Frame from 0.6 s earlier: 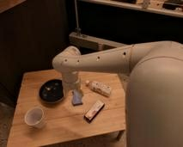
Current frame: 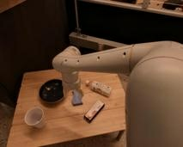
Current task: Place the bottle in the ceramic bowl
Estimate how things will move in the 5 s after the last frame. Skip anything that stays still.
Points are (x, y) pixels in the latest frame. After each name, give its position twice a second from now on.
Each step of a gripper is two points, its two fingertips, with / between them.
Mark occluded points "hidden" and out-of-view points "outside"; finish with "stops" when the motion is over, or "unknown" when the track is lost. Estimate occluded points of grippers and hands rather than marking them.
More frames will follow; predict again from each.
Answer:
robot's right gripper: (65, 97)/(83, 95) (65, 97)/(83, 95) (65, 97)/(83, 95) (65, 97)/(83, 95) (73, 94)/(90, 91) (74, 94)/(90, 91) (74, 92)/(91, 89) (84, 80)/(99, 75) (92, 72)/(105, 66) (92, 75)/(105, 69) (95, 85)/(105, 79)

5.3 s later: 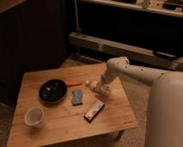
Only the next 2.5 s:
white labeled plastic bottle: (99, 88) (99, 89) (95, 88) (85, 81) (67, 79) (56, 85)
robot's right gripper: (95, 89)/(104, 82) (94, 92)/(102, 86) (95, 90)/(96, 89) (86, 81)/(86, 81) (67, 80)/(68, 79) (56, 88)/(59, 83)

